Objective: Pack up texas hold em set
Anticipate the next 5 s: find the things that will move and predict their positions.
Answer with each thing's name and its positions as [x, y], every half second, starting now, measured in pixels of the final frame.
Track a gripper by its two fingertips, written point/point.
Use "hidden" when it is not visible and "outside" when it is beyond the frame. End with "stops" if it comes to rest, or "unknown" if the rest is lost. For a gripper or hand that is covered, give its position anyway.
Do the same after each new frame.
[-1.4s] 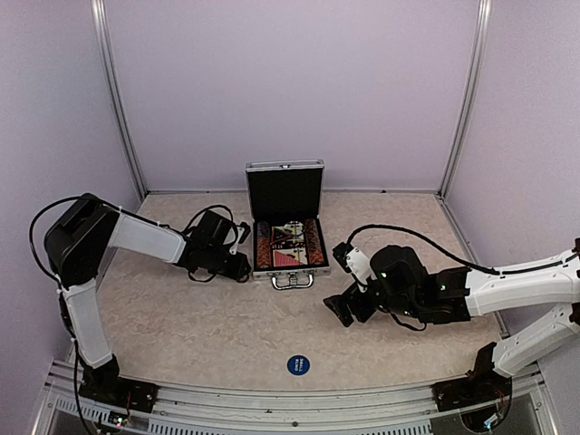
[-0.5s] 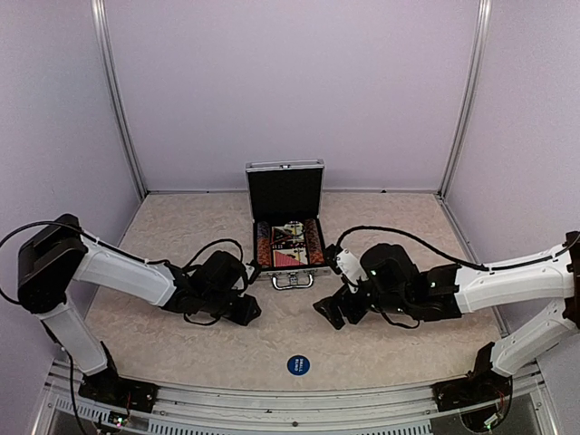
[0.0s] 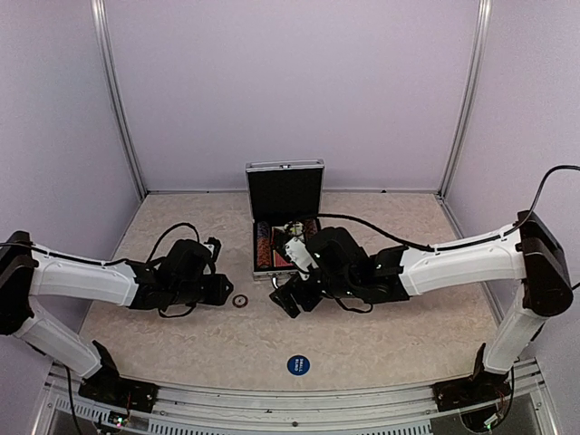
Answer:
red poker chip: [240, 301] [236, 302] [232, 303] [228, 304] hidden hidden hidden hidden hidden hidden hidden
robot's left gripper: [222, 287]/[232, 288] [233, 295]/[242, 295] [256, 305]/[263, 305] [217, 283]/[232, 280] [188, 276]/[217, 268] [176, 277]/[204, 266] [176, 280]/[205, 270] [175, 280]/[203, 269] [174, 281]/[201, 269] [173, 285]/[201, 273] [183, 297]/[211, 287]
robot's right gripper: [271, 298]/[299, 271] [252, 306]/[278, 278] [256, 308]/[282, 279] [253, 314]/[275, 283] [230, 307]/[252, 278] [225, 315]/[245, 287] [222, 314]/[241, 288] [220, 314]/[239, 292] [224, 308]/[237, 294] [227, 306]/[236, 296] [238, 312]/[247, 301]

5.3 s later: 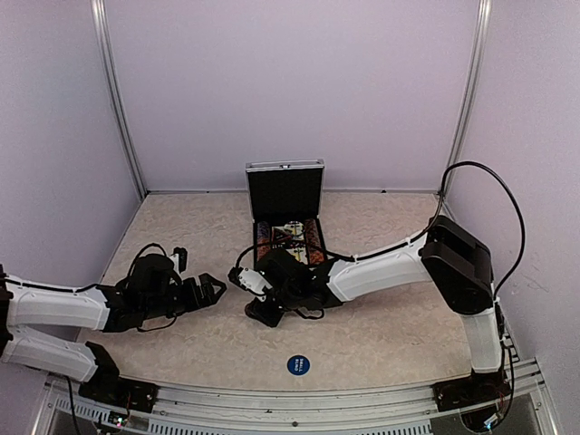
red poker chip: hidden [257, 308] [259, 308] [259, 308] [259, 307] [259, 306] [261, 305] [263, 302] [253, 287] [244, 280] [244, 273]
robot's left gripper: [199, 296]/[224, 286] [214, 301]/[236, 292] [227, 306]/[248, 299] [242, 303]/[258, 297] [253, 301]/[262, 296] [258, 306]/[262, 300] [262, 304]/[262, 303] [262, 303]/[262, 303] [254, 280]/[254, 280] [242, 281]/[242, 281] [241, 272]/[241, 272]
robot's right gripper: [248, 315]/[256, 303] [252, 315]/[260, 302] [256, 313]/[263, 300] [255, 313]/[262, 298] [256, 317]/[263, 302] [256, 313]/[263, 298] [257, 312]/[264, 297] [253, 318]/[268, 287] [262, 304]/[282, 266] [266, 304]/[287, 267] [267, 302]/[289, 266]

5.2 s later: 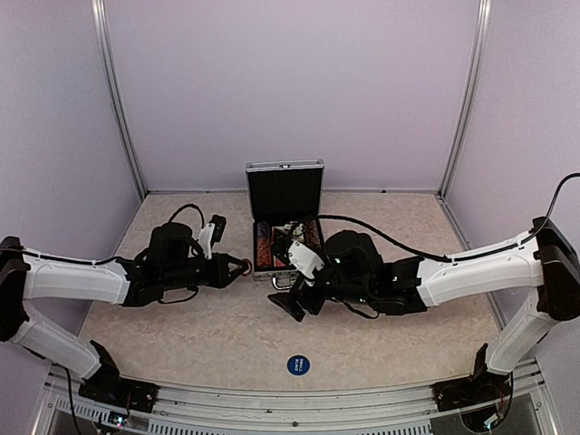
red poker chip: [246, 267] [259, 247] hidden hidden hidden hidden hidden hidden hidden hidden hidden
robot's left gripper: [245, 265]/[246, 265] [262, 239]/[263, 239] [272, 250]/[272, 250] [269, 263]/[269, 264] [267, 264]/[267, 265] [265, 258]/[268, 270] [250, 220]/[268, 252] [216, 228]/[247, 250] [207, 233]/[239, 251] stops
robot's right gripper: [270, 298]/[293, 262] [301, 286]/[330, 258] [327, 275]/[360, 251] [331, 280]/[364, 256] [333, 280]/[366, 257] [333, 280]/[365, 257] [315, 310]/[341, 280] [300, 375]/[307, 334] [300, 380]/[306, 340] [291, 378]/[297, 343] [293, 374]/[296, 354]

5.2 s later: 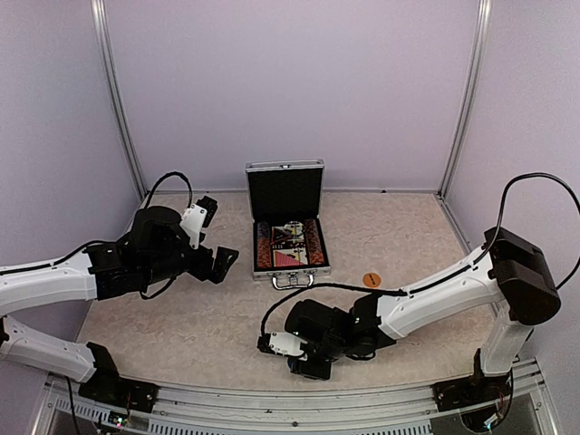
robot's left gripper: [204, 237]/[237, 254] [202, 235]/[235, 251] [205, 239]/[238, 254] [205, 242]/[238, 258] [205, 243]/[238, 258] [206, 244]/[239, 260] [206, 245]/[239, 261] [207, 245]/[239, 261] [207, 245]/[240, 261] [207, 253]/[239, 269] [208, 252]/[240, 268]
robot's right gripper: [294, 371]/[296, 355] [298, 366]/[301, 352] [294, 359]/[302, 328] [296, 369]/[306, 338] [294, 362]/[304, 335] [294, 362]/[304, 335] [297, 362]/[307, 336] [302, 359]/[308, 342] [306, 354]/[314, 336] [295, 310]/[306, 293] [282, 264]/[296, 250]

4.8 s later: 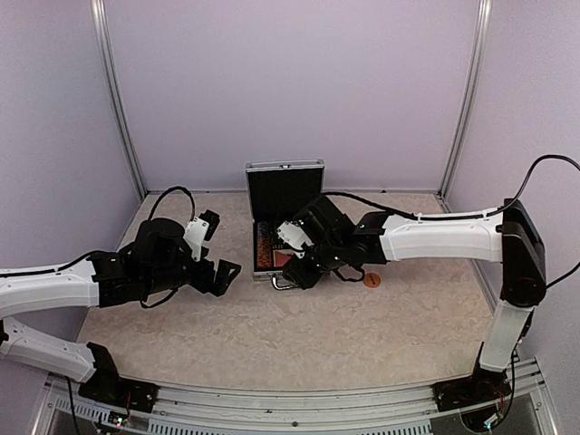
robot's right gripper: [285, 276]/[299, 261] [283, 256]/[296, 243] [287, 258]/[300, 246] [280, 257]/[293, 245] [274, 261]/[290, 245] [300, 239]/[313, 234] [295, 248]/[304, 244] [290, 255]/[299, 250] [287, 259]/[299, 251] [312, 250]/[339, 235] [346, 273]/[376, 262]

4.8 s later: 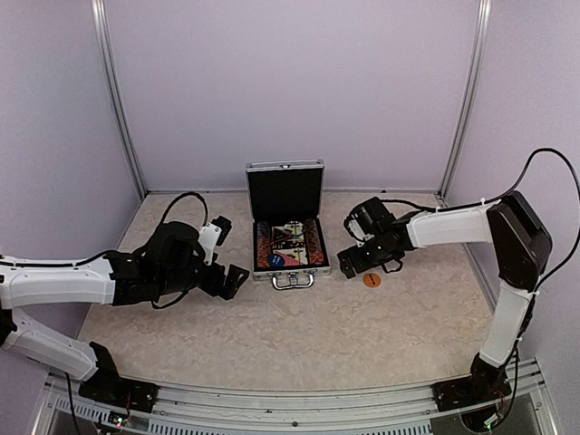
robot's left gripper: [217, 257]/[248, 274] [216, 261]/[247, 278] [217, 260]/[250, 275] [218, 262]/[251, 277] [221, 264]/[254, 278] [221, 263]/[254, 278] [220, 264]/[253, 278] [220, 264]/[253, 278] [222, 268]/[255, 283] [225, 275]/[257, 290] [227, 271]/[259, 286]
robot's right gripper: [341, 269]/[371, 257] [351, 270]/[382, 261] [356, 268]/[387, 261] [359, 276]/[388, 270] [361, 280]/[386, 274] [360, 280]/[381, 275] [361, 279]/[375, 275] stops

